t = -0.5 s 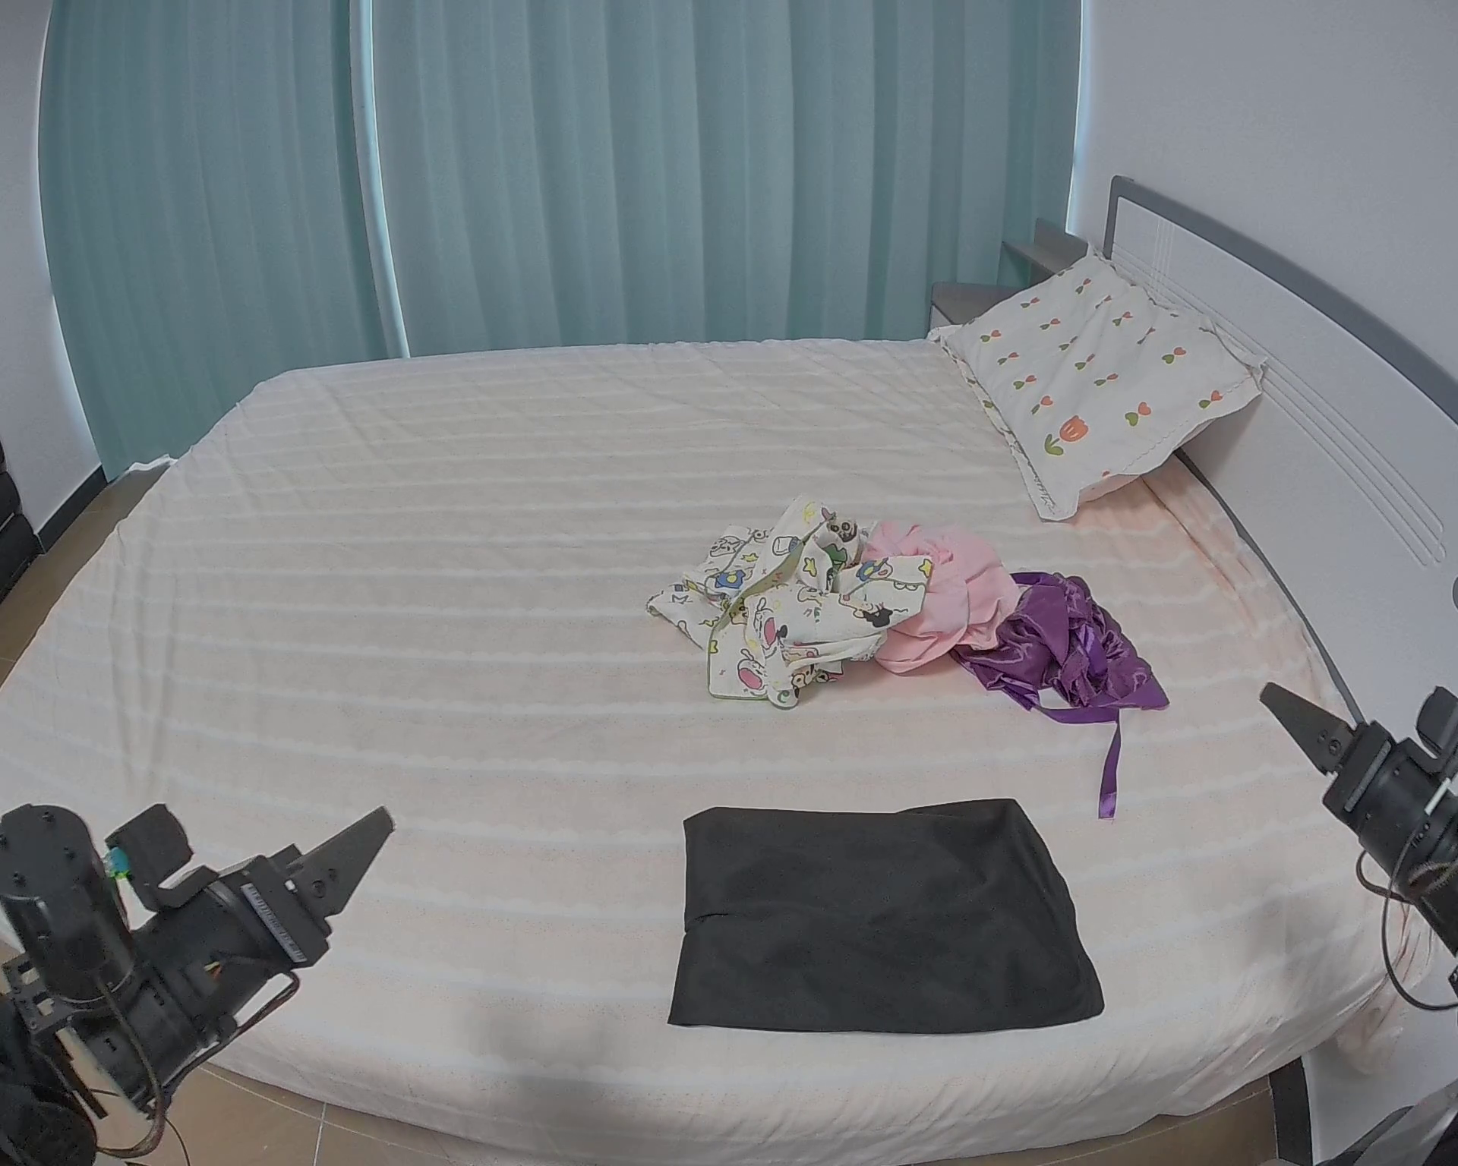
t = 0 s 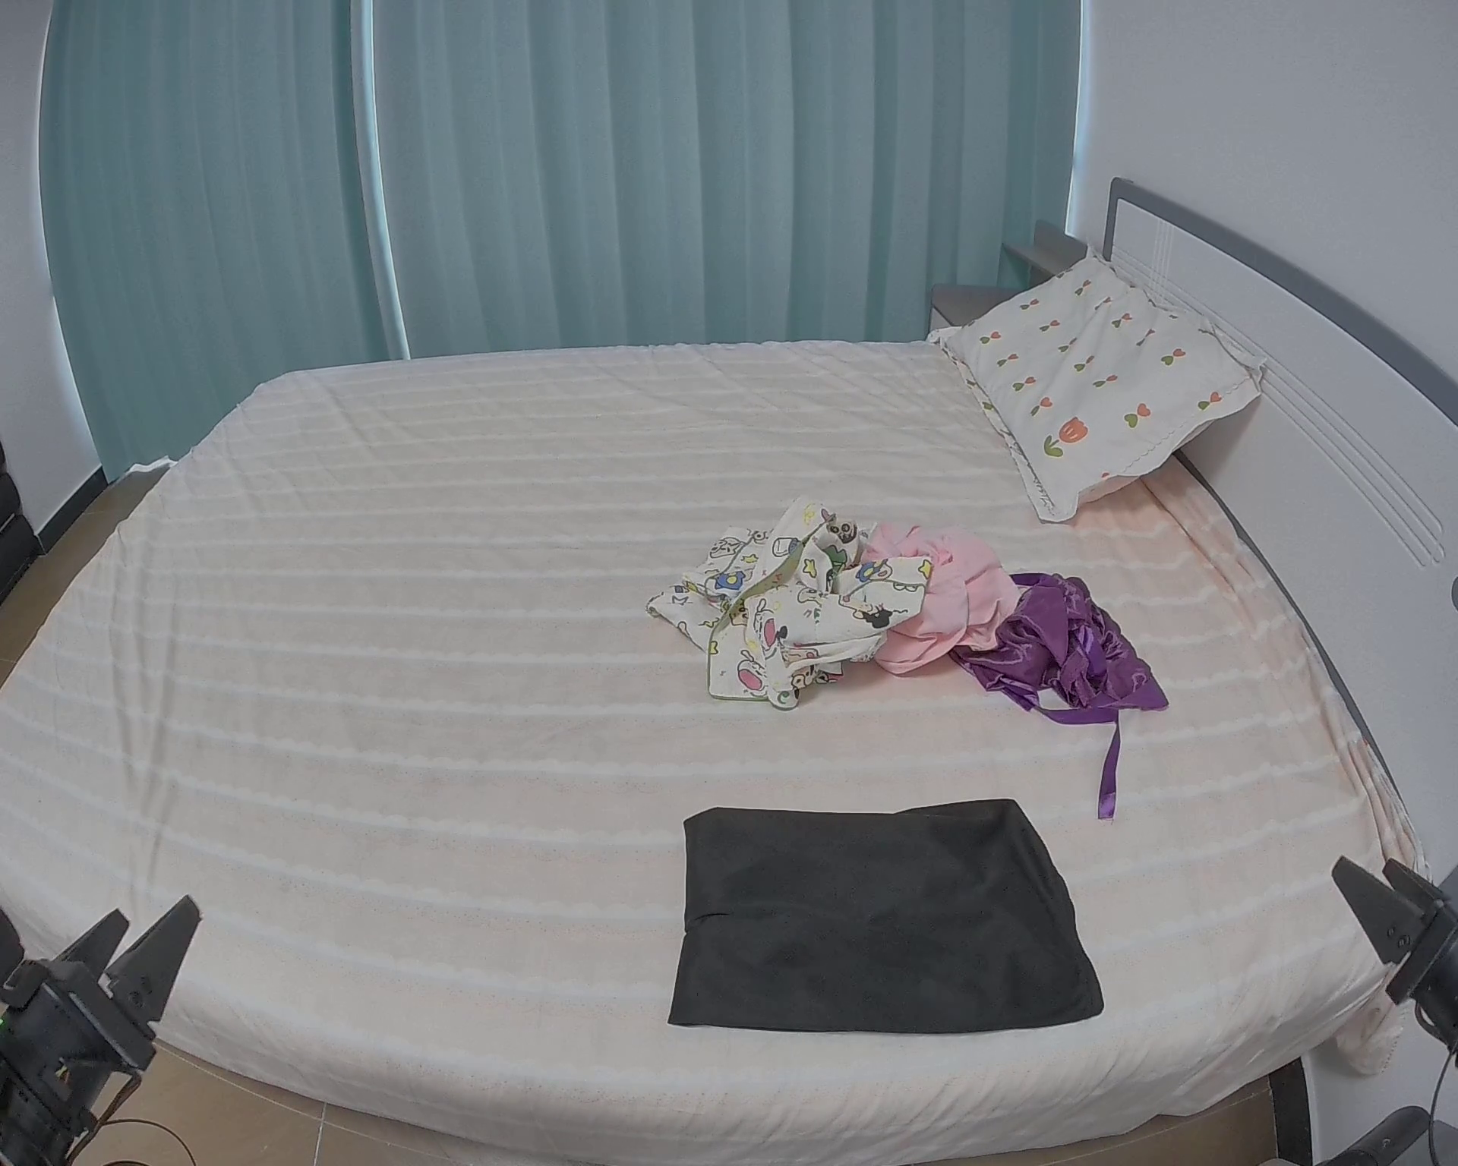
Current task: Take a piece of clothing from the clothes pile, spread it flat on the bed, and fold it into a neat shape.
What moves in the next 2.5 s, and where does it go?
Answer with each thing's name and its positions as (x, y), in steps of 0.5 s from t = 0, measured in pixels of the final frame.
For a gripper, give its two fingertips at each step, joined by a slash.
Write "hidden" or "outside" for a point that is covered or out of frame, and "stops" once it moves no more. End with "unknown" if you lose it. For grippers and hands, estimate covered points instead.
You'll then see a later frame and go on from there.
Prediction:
robot's left gripper: (125, 917)/(195, 906) (1, 933)/(64, 935) (6, 932)/(92, 963) (58, 953)/(163, 1019) (54, 961)/(148, 1005) (77, 972)/(182, 1036)
robot's right gripper: (1342, 860)/(1388, 864) (1349, 1001)/(1416, 950) (1393, 964)/outside (1378, 976)/(1452, 933) stops

